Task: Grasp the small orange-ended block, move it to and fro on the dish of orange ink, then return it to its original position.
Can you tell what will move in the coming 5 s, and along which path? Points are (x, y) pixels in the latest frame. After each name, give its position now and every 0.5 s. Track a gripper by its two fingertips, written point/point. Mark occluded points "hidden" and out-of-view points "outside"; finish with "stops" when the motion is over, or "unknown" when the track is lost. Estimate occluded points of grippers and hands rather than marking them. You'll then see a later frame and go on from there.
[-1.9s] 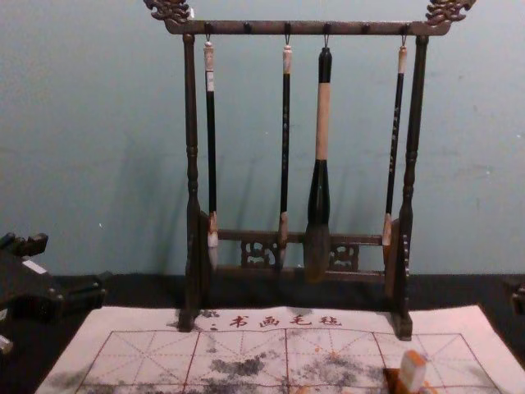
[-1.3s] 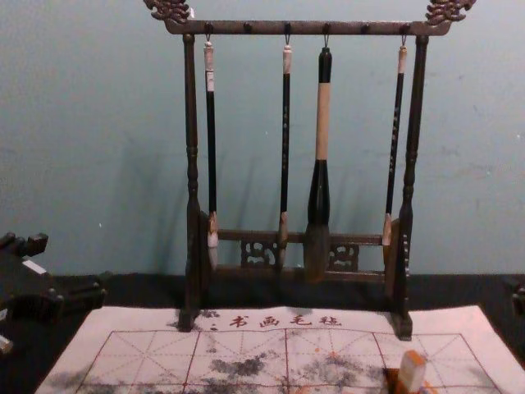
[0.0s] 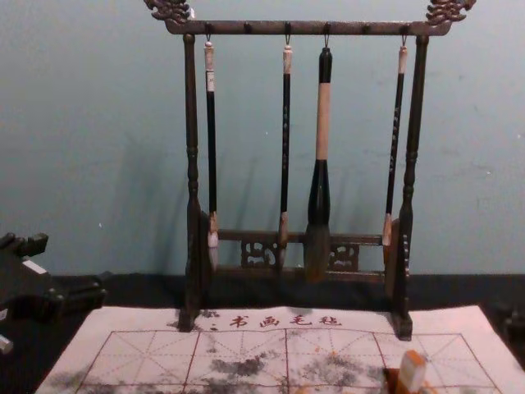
small orange-ended block: (408, 381) (408, 381) (408, 381) (408, 381) (408, 381) (408, 381) (411, 382) (409, 360) (400, 269) (326, 297) (299, 354)
robot's right gripper: (499, 310)/outside outside/(519, 364) outside/(455, 356) (366, 370)/(428, 341) (366, 370)/(427, 340) (379, 361)/(414, 345) (396, 356)/(405, 352) (395, 326)/(403, 322) (380, 236)/(386, 230) (299, 272)/(304, 265) (275, 329)/(280, 322)

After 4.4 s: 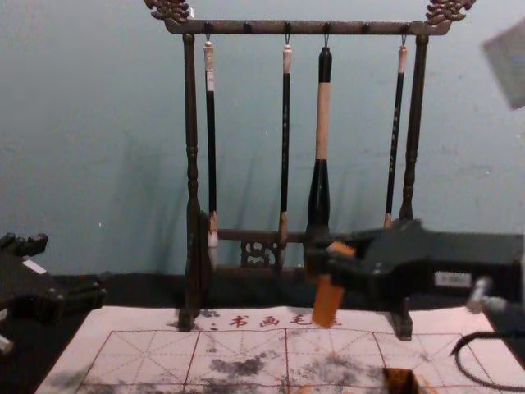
small orange-ended block: (333, 285) (300, 348) (293, 377) (299, 377) (306, 377) (310, 379) (305, 387) (294, 392) (280, 389) (283, 380) (300, 370)
robot's right gripper: (311, 257)/(316, 251) (278, 320)/(283, 313) (269, 352)/(274, 345) (264, 352)/(269, 345) (275, 345)/(281, 339) (291, 356)/(296, 349) (288, 370)/(293, 362) (266, 379)/(272, 372) (253, 370)/(258, 362) (258, 357)/(263, 351) (280, 343)/(286, 337)

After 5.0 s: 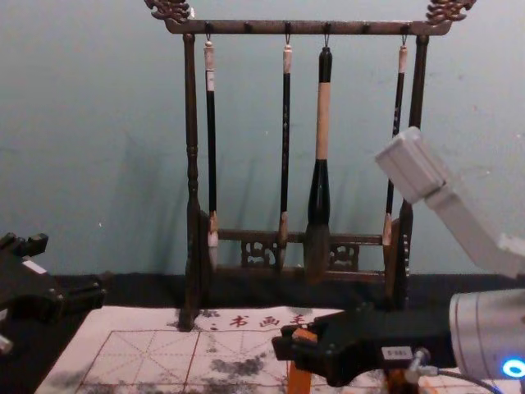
small orange-ended block: (300, 370) (315, 377) (317, 385) (301, 390) (284, 391) (276, 385) (290, 376) (311, 374) (315, 380) (307, 389) (286, 392)
robot's right gripper: (280, 343)/(286, 337) (295, 351)/(300, 344) (297, 364)/(302, 358) (281, 376)/(286, 369) (258, 374)/(263, 367) (250, 361)/(255, 355) (269, 349)/(275, 343) (293, 346)/(299, 340) (303, 357)/(309, 351) (290, 372)/(296, 365) (261, 375)/(267, 368)

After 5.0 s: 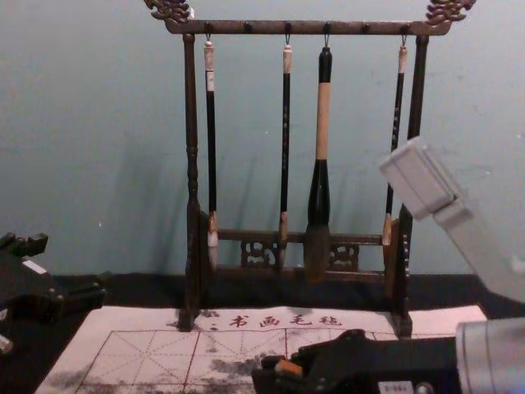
small orange-ended block: (286, 392) (275, 386) (285, 376) (294, 374) (299, 366) (326, 304) (396, 283) (427, 328) (418, 345) (411, 361) (406, 373)
robot's right gripper: (261, 375)/(267, 368) (251, 361)/(257, 355) (265, 348)/(270, 342) (276, 347)/(282, 341) (278, 342)/(284, 336) (309, 272)/(315, 268) (377, 251)/(383, 247) (405, 296)/(412, 291) (395, 317)/(402, 313) (391, 334)/(398, 329) (385, 351)/(392, 346)

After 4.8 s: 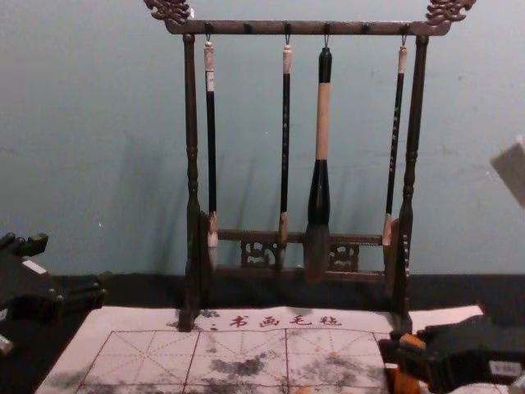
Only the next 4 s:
robot's right gripper: (388, 345)/(394, 340) (384, 355)/(391, 350) (379, 357)/(393, 347) (366, 365)/(402, 338) (360, 329)/(411, 297) (429, 253)/(492, 232) (432, 344)/(493, 316) (431, 340)/(492, 312) (431, 338)/(492, 311)

